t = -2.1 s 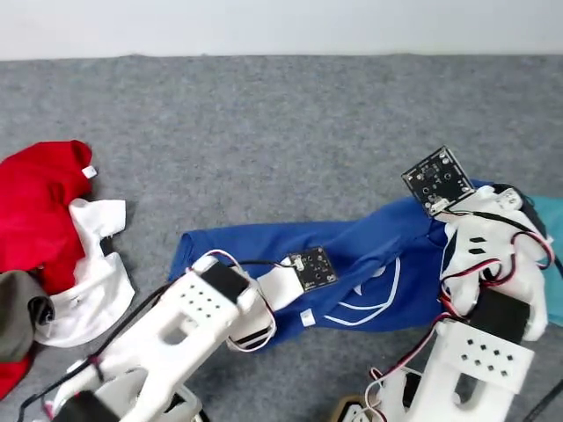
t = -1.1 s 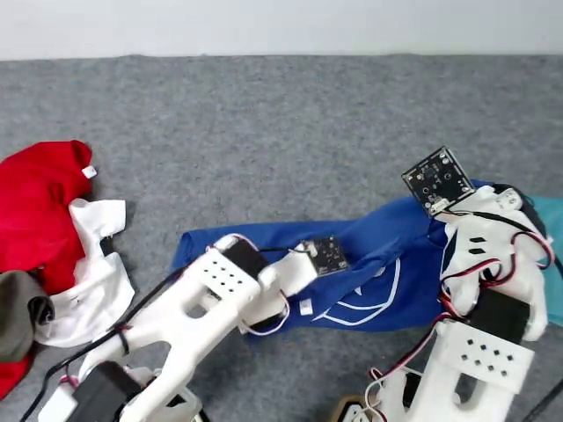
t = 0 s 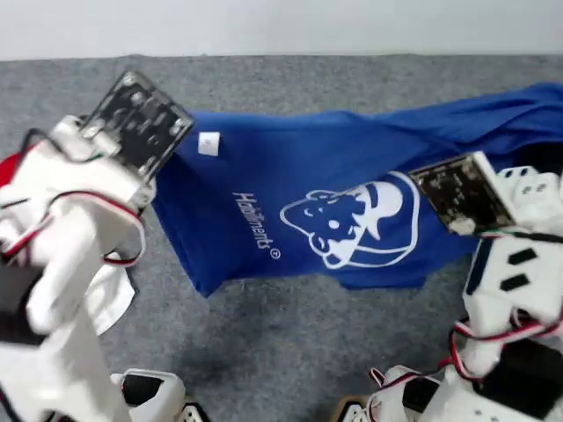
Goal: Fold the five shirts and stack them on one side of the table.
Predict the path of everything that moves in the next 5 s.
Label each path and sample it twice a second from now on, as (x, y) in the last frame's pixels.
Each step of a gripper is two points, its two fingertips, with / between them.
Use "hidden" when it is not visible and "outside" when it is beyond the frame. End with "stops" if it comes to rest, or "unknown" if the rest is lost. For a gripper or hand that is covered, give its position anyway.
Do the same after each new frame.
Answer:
blue T-shirt: (356, 189) (318, 218) (306, 246) (325, 270) (327, 274) (335, 254) (320, 232) (314, 191) (312, 188) (312, 198) (318, 229)
left gripper: (119, 132)/(126, 136) (47, 133)/(54, 143) (25, 155)/(32, 170) (61, 200)/(69, 216) (80, 198)/(88, 210) (140, 158)/(146, 167) (173, 129)/(178, 134) (168, 93)/(173, 97) (166, 88)/(171, 93) (168, 112)/(173, 116) (180, 182)/(186, 186)
right gripper: (545, 136)/(556, 132) (552, 206)/(560, 202) (555, 258)/(561, 254) (555, 282)/(561, 278) (553, 254)/(560, 250) (528, 167)/(536, 163) (450, 127)/(457, 123) (434, 74)/(440, 69) (428, 78)/(435, 74) (422, 109)/(429, 106) (426, 185)/(432, 185)

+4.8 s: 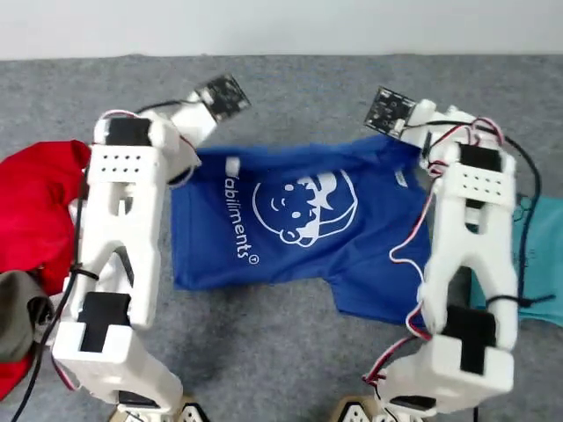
blue T-shirt: (316, 222) (321, 240) (324, 244) (324, 242) (324, 241) (325, 240) (330, 234) stops
left gripper: (176, 161)/(181, 165) (186, 214)/(193, 217) (186, 233)/(193, 236) (163, 223)/(182, 233) (174, 218)/(192, 225) (194, 214)/(206, 217) (185, 190)/(197, 193) (135, 175)/(148, 178) (36, 194)/(49, 194) (17, 219)/(30, 217) (27, 242)/(40, 239)
right gripper: (422, 158)/(429, 157) (431, 225)/(437, 226) (434, 245)/(440, 246) (445, 249)/(458, 244) (426, 230)/(440, 225) (401, 206)/(412, 202) (400, 183)/(411, 180) (358, 191)/(369, 187) (258, 220)/(267, 211) (208, 240)/(218, 226) (194, 239)/(205, 223)

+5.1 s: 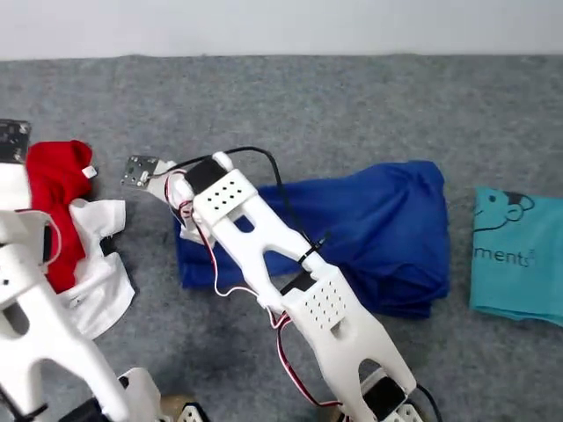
left gripper: (31, 246)/(44, 244) (33, 251)/(47, 248) (27, 253)/(40, 250) (21, 256)/(34, 253) (19, 257)/(33, 253) (19, 257)/(33, 253) (21, 258)/(34, 255) (30, 259)/(43, 255) (41, 259)/(55, 256) (53, 259)/(66, 257) (134, 236)/(150, 239)
right gripper: (194, 237)/(204, 222) (187, 230)/(199, 215) (189, 226)/(201, 212) (191, 222)/(204, 210) (197, 204)/(206, 197) (190, 199)/(202, 188) (189, 199)/(200, 190) (196, 198)/(206, 188) (202, 195)/(214, 185) (209, 193)/(222, 182) (297, 165)/(312, 159)

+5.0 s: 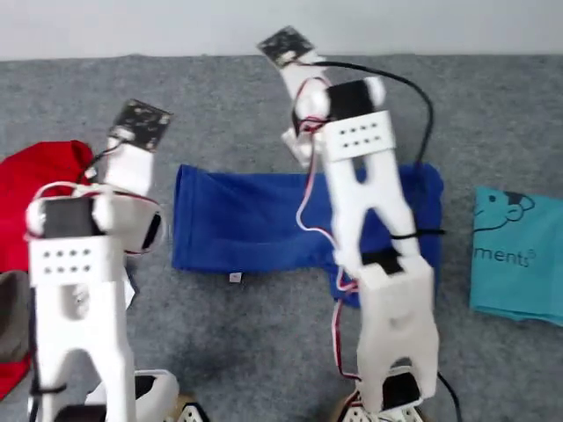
left gripper: (134, 236)/(150, 239) (185, 233)/(201, 239) (176, 220)/(194, 226) (152, 213)/(172, 218) stops
right gripper: (297, 165)/(312, 159) (366, 214)/(384, 211) (375, 251)/(393, 248) (345, 274)/(364, 269) (327, 285)/(346, 277) (327, 292)/(345, 283) (337, 273)/(355, 267) (335, 290)/(351, 283) (341, 283)/(354, 277) (338, 274)/(353, 269) (381, 242)/(396, 240)

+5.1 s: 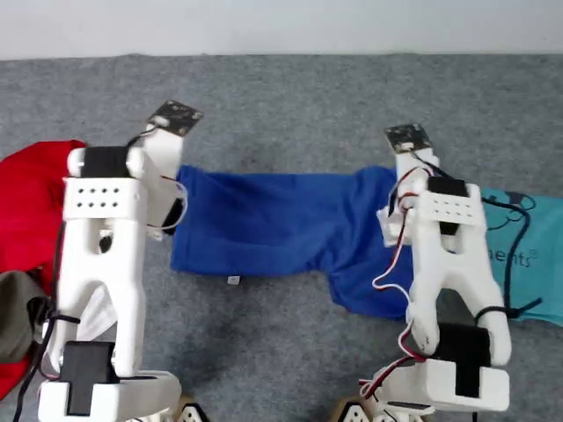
blue T-shirt: (318, 232) (318, 232) (318, 232) (318, 232) (318, 232) (317, 229) (312, 222) (307, 217) stops
left gripper: (156, 215)/(175, 220) (237, 229)/(252, 240) (318, 243)/(330, 259) (370, 270)/(380, 290) (389, 296)/(397, 317) (392, 289)/(396, 296) (380, 246)/(384, 252) (362, 210)/(367, 216) (353, 201)/(363, 212) (341, 198)/(356, 215) (331, 210)/(346, 226)
right gripper: (392, 235)/(407, 233) (412, 225)/(426, 223) (432, 215)/(444, 214) (436, 211)/(447, 211) (435, 212)/(445, 212) (434, 213)/(444, 212) (431, 218)/(441, 217) (428, 225)/(438, 224) (427, 225)/(438, 224) (425, 226)/(436, 225) (420, 231)/(430, 230)

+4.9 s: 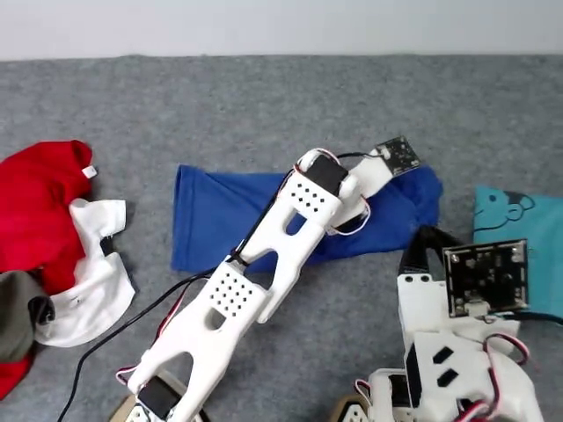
blue T-shirt: (304, 217) (304, 217) (304, 217) (304, 217) (302, 216) (296, 213) (290, 211) (306, 207) (328, 204) (350, 200) (348, 209)
left gripper: (331, 211)/(345, 227) (333, 204)/(348, 221) (268, 208)/(286, 219) (204, 211)/(223, 217) (167, 211)/(185, 214) (173, 204)/(185, 207) (178, 197)/(185, 200) (232, 193)/(239, 196) (300, 189)/(306, 194) (367, 185)/(373, 191) (360, 190)/(376, 206)
right gripper: (421, 228)/(431, 227) (416, 243)/(427, 242) (414, 245)/(425, 243) (413, 247)/(423, 245) (414, 248)/(425, 246) (421, 248)/(431, 247) (428, 248)/(438, 247) stops

